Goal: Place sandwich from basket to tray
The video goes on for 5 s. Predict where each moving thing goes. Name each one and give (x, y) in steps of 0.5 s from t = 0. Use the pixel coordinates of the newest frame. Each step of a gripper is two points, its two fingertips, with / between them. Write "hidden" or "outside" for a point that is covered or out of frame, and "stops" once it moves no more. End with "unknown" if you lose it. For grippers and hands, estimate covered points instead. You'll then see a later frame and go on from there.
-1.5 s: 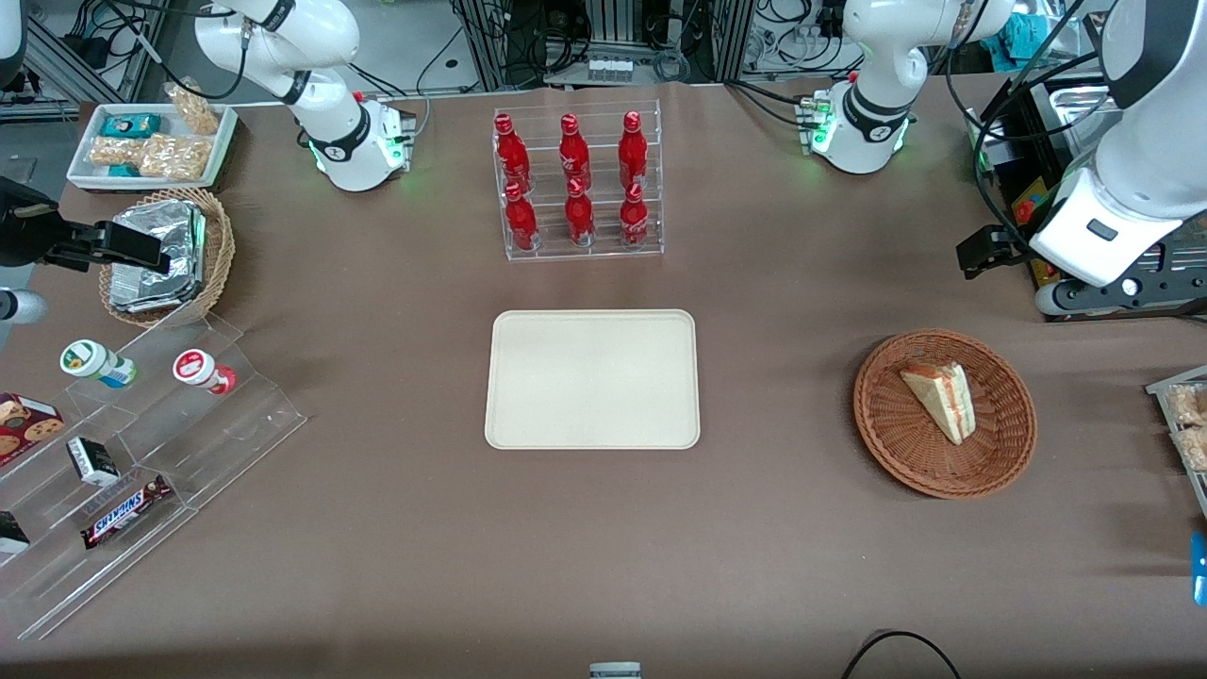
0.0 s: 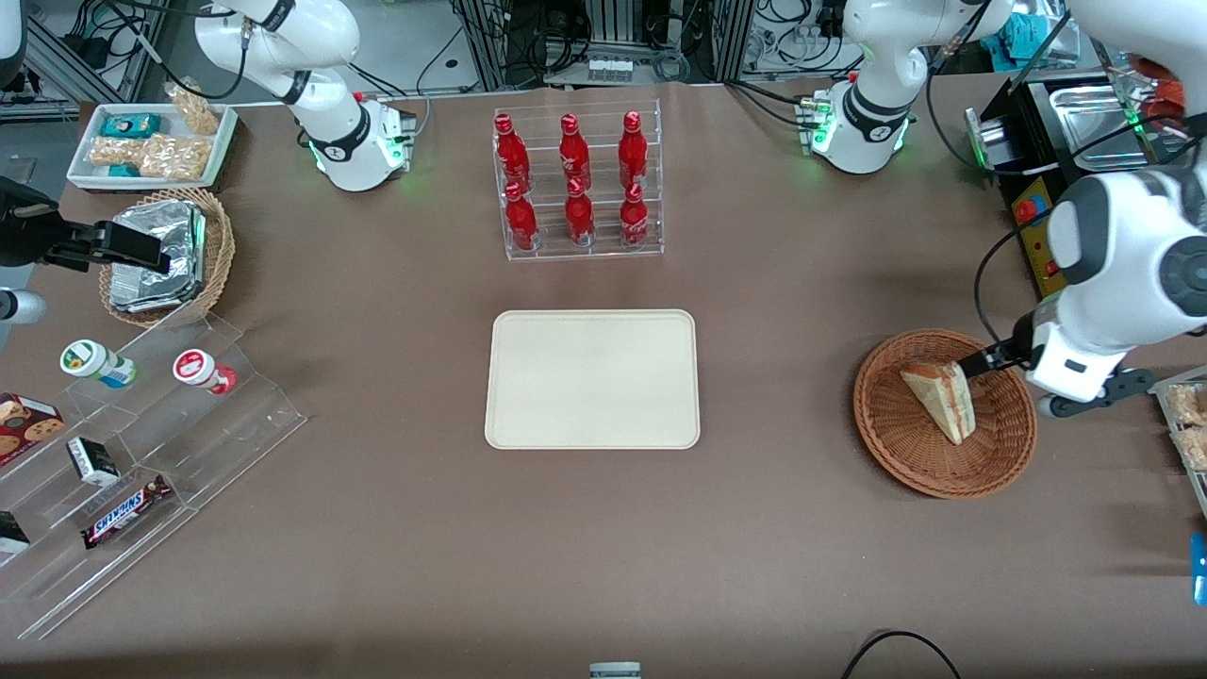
triangular sandwich: (943, 398) (943, 398) (943, 398) (940, 397) (901, 387) (764, 366) (642, 349) (599, 359) stops
gripper: (968, 370)/(1023, 350) (945, 393)/(992, 371) (920, 404)/(962, 380) (929, 397)/(947, 388) (898, 374)/(909, 370) (749, 335)/(759, 334) (630, 327)/(639, 327) (592, 351)/(604, 349) (583, 354)/(611, 351) (571, 361)/(620, 356) (632, 349)/(690, 341)

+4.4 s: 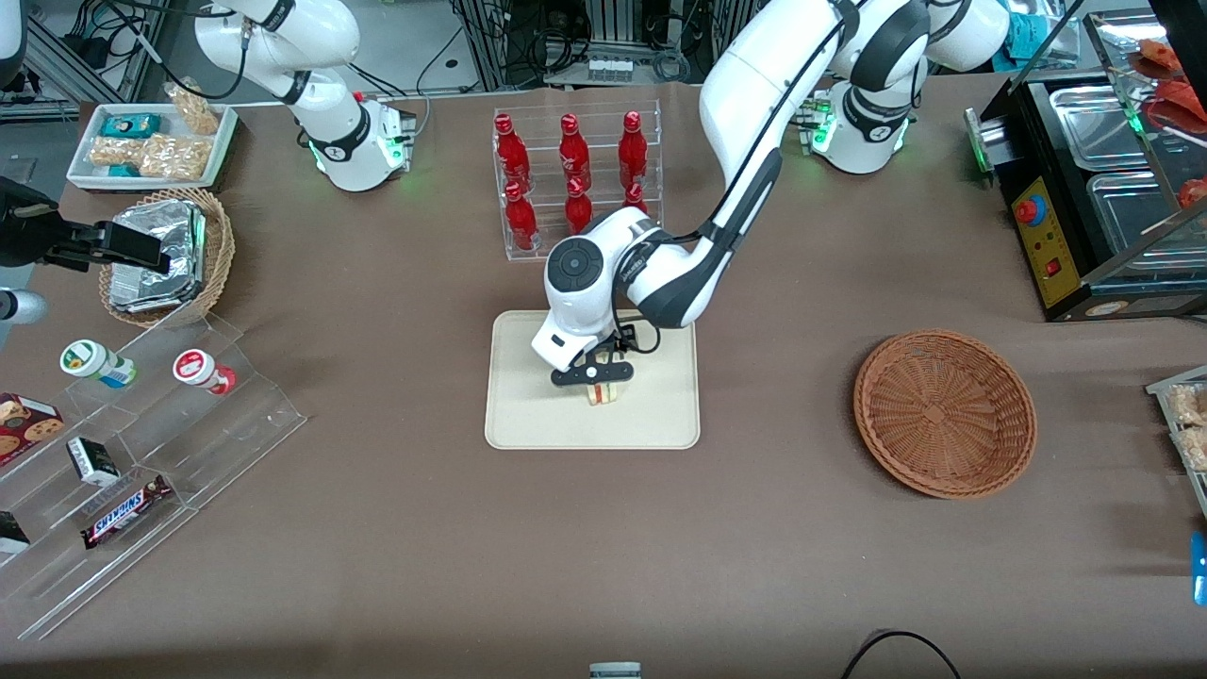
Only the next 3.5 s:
gripper: (570, 361)/(619, 355) (618, 355)/(674, 347) (775, 292)/(841, 290) (965, 223)/(1037, 220) (975, 190)/(1051, 192) (986, 205)/(1062, 204) (995, 211)/(1072, 208) (996, 222)/(1073, 215)

